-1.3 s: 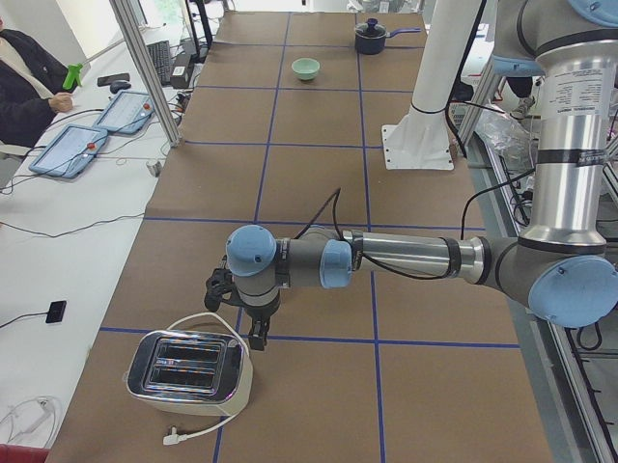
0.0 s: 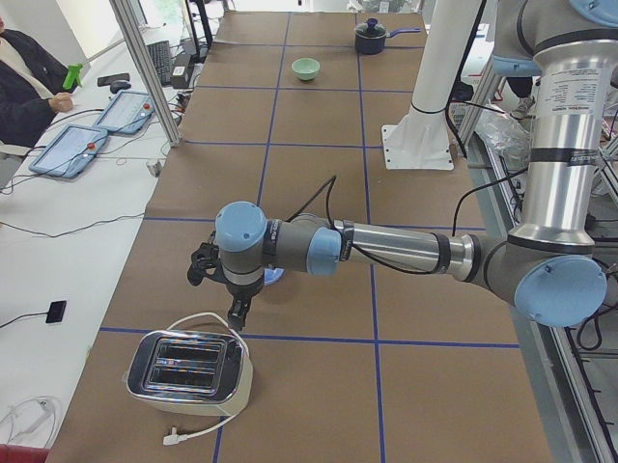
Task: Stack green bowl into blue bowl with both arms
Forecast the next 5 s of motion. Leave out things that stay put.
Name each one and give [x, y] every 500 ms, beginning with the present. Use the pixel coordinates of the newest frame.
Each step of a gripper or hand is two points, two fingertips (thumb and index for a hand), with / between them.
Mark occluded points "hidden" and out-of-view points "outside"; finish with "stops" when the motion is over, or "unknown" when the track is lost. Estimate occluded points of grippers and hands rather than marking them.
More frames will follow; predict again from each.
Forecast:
blue bowl: [265, 270] [265, 270] [265, 270] [265, 270] [265, 270] [264, 245] [262, 209] [261, 172] [274, 153] [291, 139] [298, 136]
hand on the left: [71, 95]/[72, 102] [86, 90]/[92, 95] [102, 84]/[112, 88] [116, 79]/[129, 82] stops
hand on the right: outside outside outside [131, 55]/[137, 50] [150, 55]/[158, 51] [157, 55]/[165, 51] stops
robot's left gripper: [241, 323]/[253, 289] [236, 302]/[250, 269] [249, 291]/[259, 263] [244, 298]/[254, 272] [249, 291]/[257, 270] [253, 277]/[254, 275] [248, 239]/[248, 238] [258, 188]/[258, 188] [284, 157]/[283, 156] [297, 148]/[297, 147] [302, 149]/[302, 148]
robot's right gripper: [299, 5]/outside [295, 10]/[294, 2] [292, 18]/[291, 9] stops

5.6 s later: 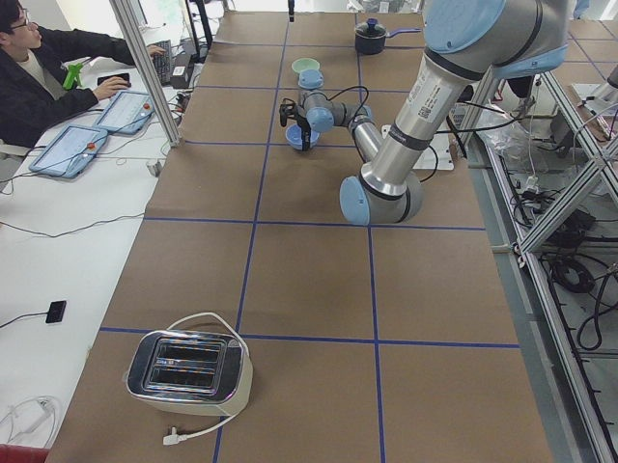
green bowl: [305, 68] [305, 68] [305, 68] [305, 68] [305, 68] [305, 68] [305, 69] [302, 70] [300, 71] [287, 76] [288, 96]
hand on the left: [118, 80]/[130, 83] [106, 71]/[119, 73] [79, 57]/[88, 54] [39, 37]/[42, 28] [34, 34]/[35, 26] [36, 34]/[37, 28] [37, 36]/[38, 31] [36, 40]/[35, 33] [35, 45]/[32, 36] stops
robot's left gripper: [304, 151]/[304, 142] [296, 156]/[298, 138] [263, 200]/[271, 178] [241, 284]/[255, 257] [257, 329]/[272, 297] [260, 331]/[275, 300] [260, 331]/[275, 300] [261, 332]/[275, 300] [267, 336]/[277, 302] stops
robot's right gripper: [291, 21]/[291, 13] [291, 22]/[291, 13] [292, 24]/[290, 16] [292, 36]/[287, 28] [296, 52]/[290, 44] [301, 61]/[295, 54] [303, 64]/[299, 58] [303, 62]/[302, 61] [297, 63]/[296, 63] [285, 67]/[285, 67] [286, 92]/[287, 91]

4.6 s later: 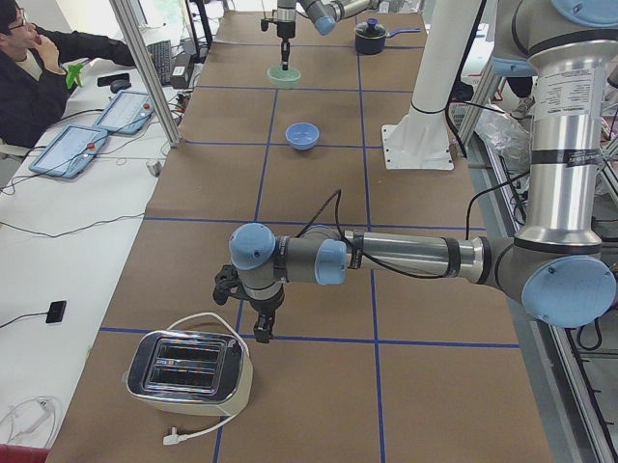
green bowl: [284, 77] [290, 101] [295, 124] [298, 127] [300, 130] stops
robot's right gripper: [284, 71]/[284, 71] [288, 97]/[288, 96] [297, 115]/[297, 115] [300, 119]/[300, 119] [304, 122]/[305, 121] [306, 123]/[306, 122] [303, 127]/[304, 122] [287, 112]/[290, 104] [262, 72]/[264, 64] [257, 35]/[256, 26] [279, 16]/[277, 7]

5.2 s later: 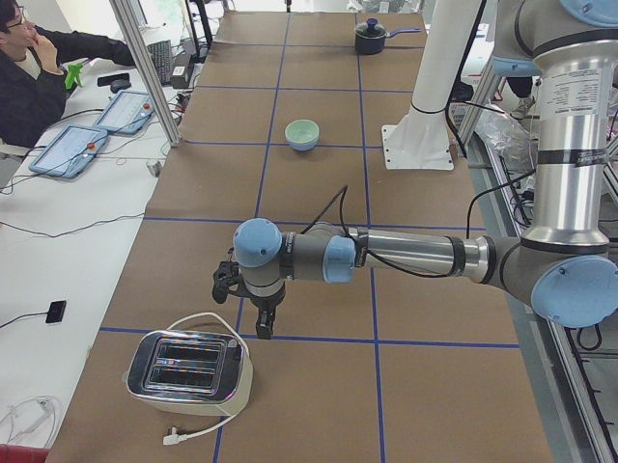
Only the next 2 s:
robot's right gripper: [287, 12]/[285, 4] [302, 8]/outside stops

